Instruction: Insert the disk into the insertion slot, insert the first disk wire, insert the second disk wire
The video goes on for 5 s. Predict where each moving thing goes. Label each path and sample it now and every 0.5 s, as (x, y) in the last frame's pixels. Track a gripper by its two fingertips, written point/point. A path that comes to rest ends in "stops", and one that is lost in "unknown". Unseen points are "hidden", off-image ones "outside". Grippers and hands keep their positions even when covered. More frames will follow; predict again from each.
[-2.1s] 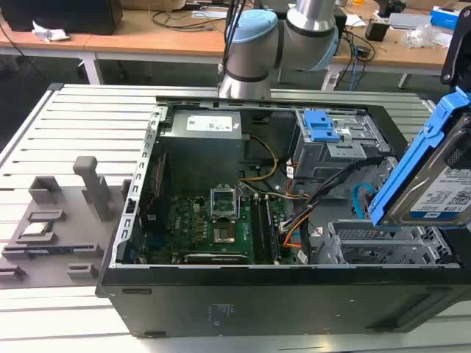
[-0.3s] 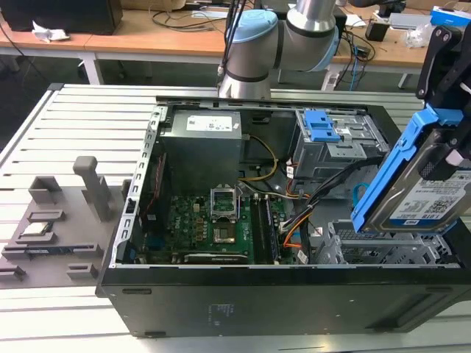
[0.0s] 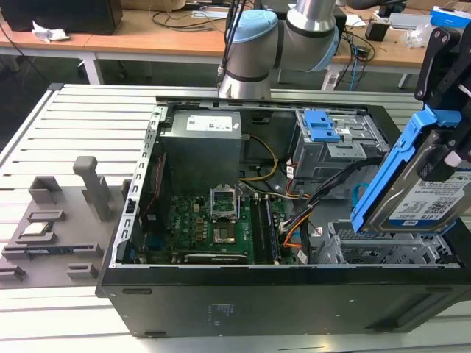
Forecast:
hard disk in blue caddy: (431, 176) (428, 179) (424, 183) (421, 188) (417, 187) (414, 185) (410, 185) (407, 186) (405, 189) (403, 192) (400, 195)
robot gripper: (432, 178)/(429, 167) (429, 181)/(426, 170) (424, 186)/(421, 175) (420, 190)/(417, 179) (416, 190)/(413, 179) (412, 188)/(409, 177) (407, 188)/(404, 177) (403, 190)/(401, 179) (401, 193)/(399, 183) (398, 196)/(396, 186) (395, 201)/(392, 191)

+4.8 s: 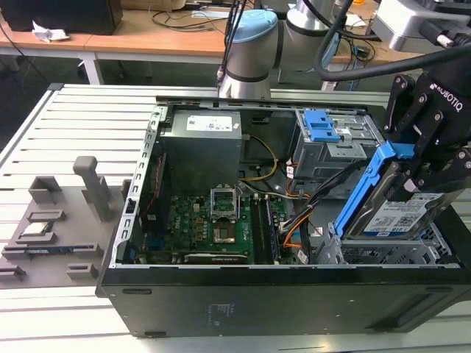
hard disk in blue caddy: (402, 193) (397, 199) (393, 204) (387, 212) (381, 221) (374, 231) (368, 241) (363, 249) stops
robot gripper: (397, 199)/(394, 188) (392, 205)/(390, 195) (387, 211)/(385, 201) (384, 213)/(382, 203) (383, 211)/(381, 202) (382, 209)/(380, 200) (381, 207)/(379, 199) (381, 205)/(379, 197) (386, 202)/(385, 194) (392, 198)/(390, 191) (396, 199)/(393, 188)

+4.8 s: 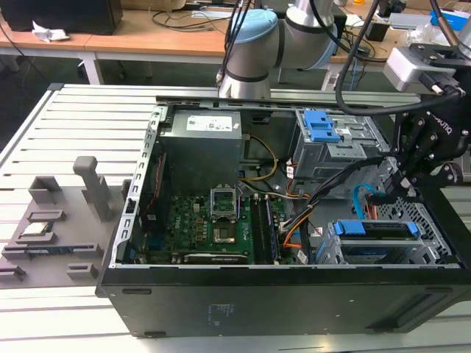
red and orange power wire with black plug: (376, 207) (376, 207) (376, 207) (376, 207) (376, 207) (376, 207) (378, 209) (380, 210) (381, 212) stops
robot gripper: (395, 196)/(394, 190) (397, 203)/(391, 186) (400, 210)/(389, 182) (396, 213)/(386, 188) (392, 210)/(386, 194) (389, 204)/(387, 198) (390, 209)/(388, 202) (391, 213)/(389, 206) (392, 217)/(390, 210) (394, 221)/(391, 215) (394, 222)/(392, 215)

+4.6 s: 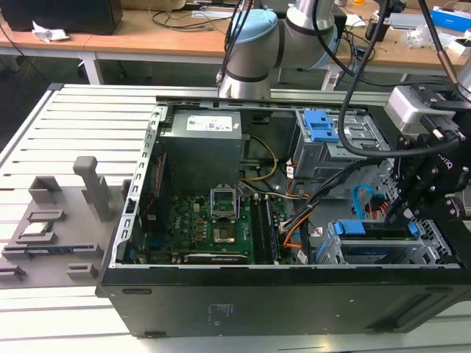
robot gripper: (394, 222)/(392, 215) (394, 222)/(392, 215) (394, 222)/(392, 215) (394, 221)/(392, 215) (394, 222)/(392, 216) (394, 224)/(392, 217) (393, 225)/(391, 218) (394, 227)/(390, 217) (401, 223)/(394, 210) (408, 209)/(403, 201) (411, 202)/(408, 195)

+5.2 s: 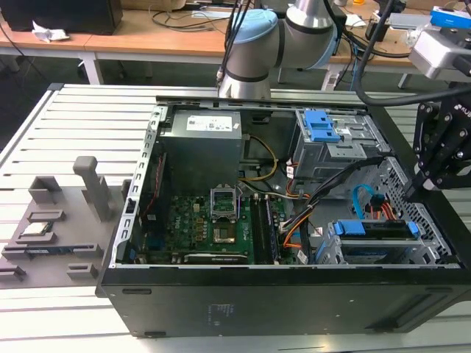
robot gripper: (412, 199)/(410, 193) (403, 202)/(399, 193) (393, 205)/(389, 193) (383, 208)/(378, 193) (377, 210)/(372, 194) (377, 210)/(372, 197) (376, 210)/(372, 199) (376, 211)/(373, 202) (376, 212)/(373, 205) (377, 214)/(375, 208) (378, 217)/(376, 210)

